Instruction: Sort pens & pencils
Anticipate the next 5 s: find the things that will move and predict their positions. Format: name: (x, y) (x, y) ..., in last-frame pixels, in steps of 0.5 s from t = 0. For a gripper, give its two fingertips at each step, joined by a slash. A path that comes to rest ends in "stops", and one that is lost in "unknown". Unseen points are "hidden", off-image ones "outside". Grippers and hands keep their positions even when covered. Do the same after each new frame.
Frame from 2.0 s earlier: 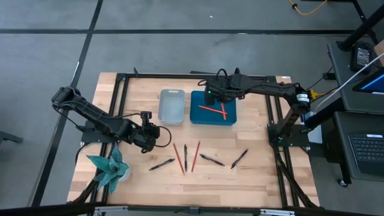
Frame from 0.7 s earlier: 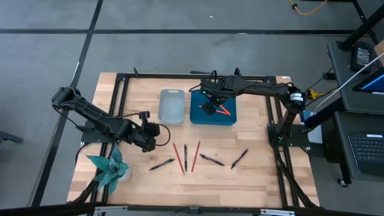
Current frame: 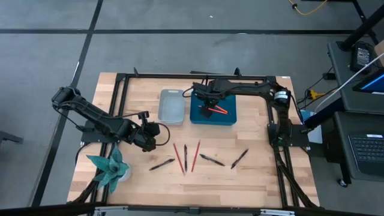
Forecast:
orange pencil: (212, 110) (212, 110) (212, 110) (212, 110) (212, 110) (212, 110) (212, 110) (212, 109) (209, 112) (206, 114) (204, 116)
robot's right gripper: (210, 103)/(210, 102) (209, 103)/(209, 103) (207, 103)/(207, 103) (208, 105)/(208, 105) (208, 105)/(208, 105) (208, 106)/(208, 105) (208, 106)/(208, 105) (207, 106)/(208, 105) (206, 107)/(209, 103) (207, 105)/(211, 100) (204, 131)/(207, 126)

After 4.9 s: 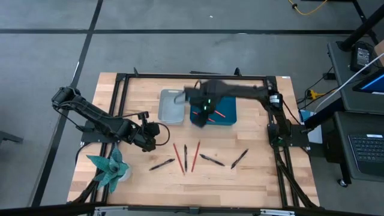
robot's left gripper: (157, 128)/(157, 128) (154, 127)/(154, 127) (158, 113)/(158, 113) (170, 89)/(170, 89) (168, 84)/(168, 84) stops
robot's right gripper: (203, 123)/(207, 118) (208, 148)/(211, 141) (212, 149)/(216, 144) (197, 151)/(201, 146) (192, 147)/(198, 145) (196, 146)/(203, 145) (196, 145)/(203, 145) (197, 148)/(203, 147) (195, 147)/(201, 147) stops

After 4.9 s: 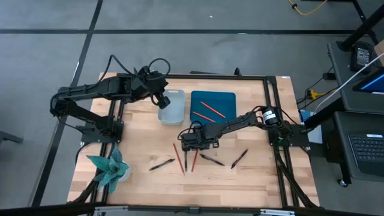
red pencil: (196, 156) (197, 156) (198, 156) (198, 155) (202, 153) (207, 142) (212, 119) (215, 109) (217, 103) (216, 101) (213, 103)
robot's left gripper: (168, 83)/(168, 84) (168, 84)/(168, 84) (168, 84)/(168, 84) (168, 84)/(168, 84) (166, 85)/(166, 85) (166, 85)/(166, 85) (163, 86)/(163, 86) (163, 87)/(163, 87) (163, 89)/(163, 89) stops
robot's right gripper: (195, 147)/(199, 147) (196, 147)/(198, 147) (195, 147)/(196, 146) (195, 147)/(196, 147) (197, 143)/(198, 143) (204, 131)/(205, 131) (206, 110)/(206, 109) (213, 100)/(213, 99) (211, 99)/(212, 99) (209, 98)/(209, 97) (208, 97)/(208, 95)

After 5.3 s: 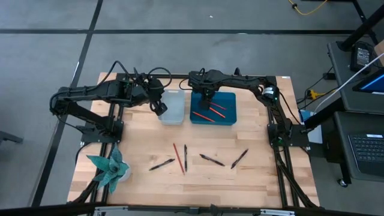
robot's left gripper: (164, 91)/(164, 92) (162, 93)/(162, 93) (160, 96)/(160, 96) (157, 96)/(157, 96) (155, 96)/(155, 96) (145, 78)/(145, 78) (142, 71)/(142, 71) stops
robot's right gripper: (207, 98)/(208, 97) (216, 111)/(217, 110) (218, 111)/(219, 109) (207, 125)/(209, 123) (189, 153)/(191, 151) (178, 160)/(180, 159) (173, 164)/(175, 162) (175, 158)/(176, 157) (168, 158)/(169, 156) (163, 156)/(164, 154) (168, 150)/(168, 150)

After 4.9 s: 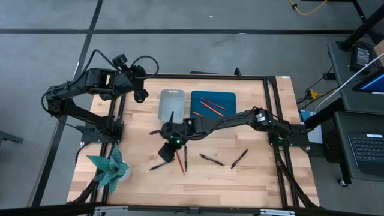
robot's right gripper: (164, 152)/(165, 152) (169, 148)/(170, 147) (176, 151)/(178, 149) (172, 154)/(174, 152) (174, 153)/(176, 152) stops

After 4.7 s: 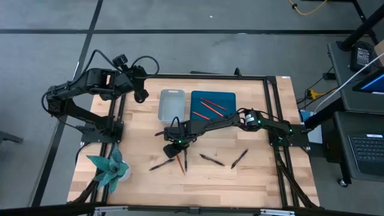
robot's left gripper: (142, 71)/(142, 71) (143, 73)/(143, 73) (152, 70)/(152, 70) (168, 92)/(168, 92) (168, 114)/(168, 114) (170, 130)/(170, 130) (169, 140)/(169, 140) (170, 146)/(170, 146) (174, 145)/(174, 145) (176, 147)/(178, 147) (175, 150)/(178, 150)
robot's right gripper: (176, 151)/(178, 150) (171, 145)/(173, 143) (199, 119)/(202, 116) (215, 87)/(218, 84) (226, 79)/(229, 76) (225, 82)/(228, 78) (230, 80)/(232, 76) (237, 78)/(240, 74) (237, 80)/(239, 76) (236, 82)/(238, 78) (236, 83)/(238, 79)

